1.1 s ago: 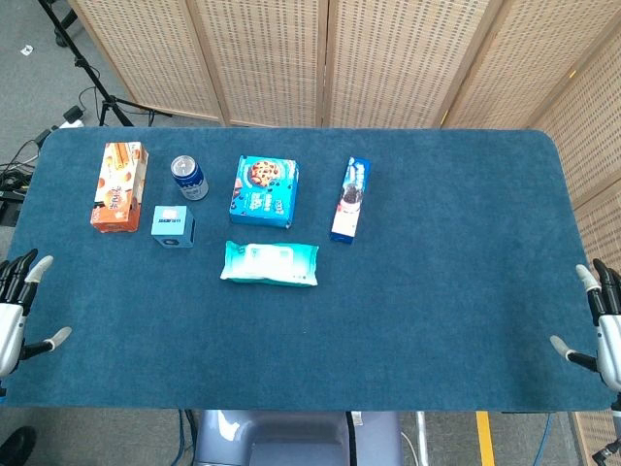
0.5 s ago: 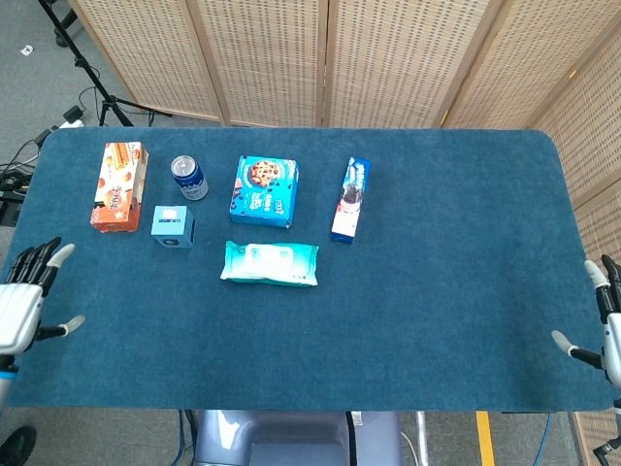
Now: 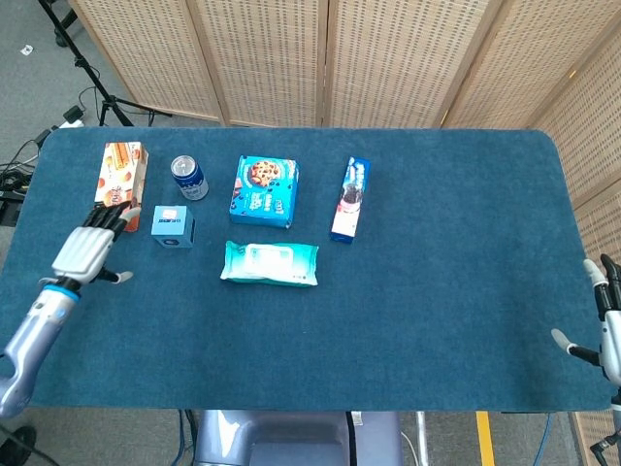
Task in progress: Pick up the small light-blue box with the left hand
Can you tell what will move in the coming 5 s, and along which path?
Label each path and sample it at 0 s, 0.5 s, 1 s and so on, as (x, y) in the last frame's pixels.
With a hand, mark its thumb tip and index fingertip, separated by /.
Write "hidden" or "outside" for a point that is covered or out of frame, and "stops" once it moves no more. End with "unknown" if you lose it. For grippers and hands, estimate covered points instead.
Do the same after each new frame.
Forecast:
small light-blue box: (173, 226) (173, 227) (171, 232) (154, 260) (139, 294) (145, 305) (146, 307) (148, 304) (167, 297) (177, 300) (173, 309)
left robot hand: (131, 275)/(139, 210) (160, 257)/(170, 202) (171, 254)/(181, 210) (154, 279)/(164, 239) (137, 315)/(149, 267) (138, 331)/(155, 269) (149, 328)/(162, 279) (156, 321)/(160, 277) (166, 312)/(162, 271) (168, 315)/(159, 272) (170, 320)/(154, 266)
right robot hand: (553, 331)/(586, 261) (556, 329)/(590, 259) (558, 328)/(593, 259) (557, 330)/(593, 260) (558, 330)/(595, 260) (562, 330)/(601, 260) stops

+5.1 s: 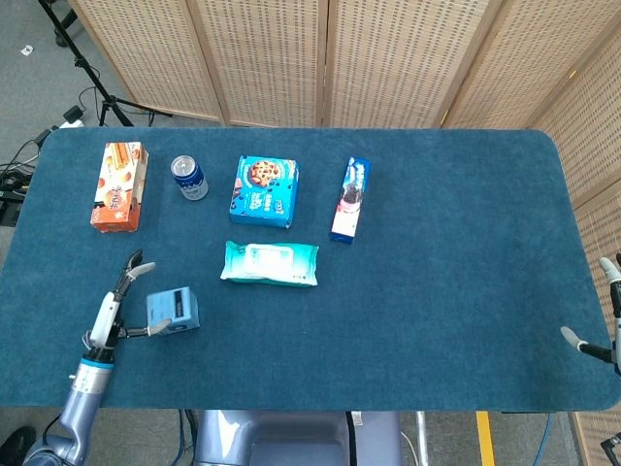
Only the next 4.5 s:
small light-blue box: (173, 311) (166, 317) (166, 317) (166, 317) (166, 317) (168, 314) (180, 303) (179, 311) (181, 322) (178, 326)
left robot hand: (170, 321)/(153, 265) (159, 332)/(146, 270) (180, 331)/(180, 267) (188, 330)/(184, 268) (188, 322)/(174, 266) (187, 313)/(177, 273) (188, 307)/(182, 267) (179, 319)/(180, 278) (176, 336)/(174, 285) (164, 349)/(158, 284)

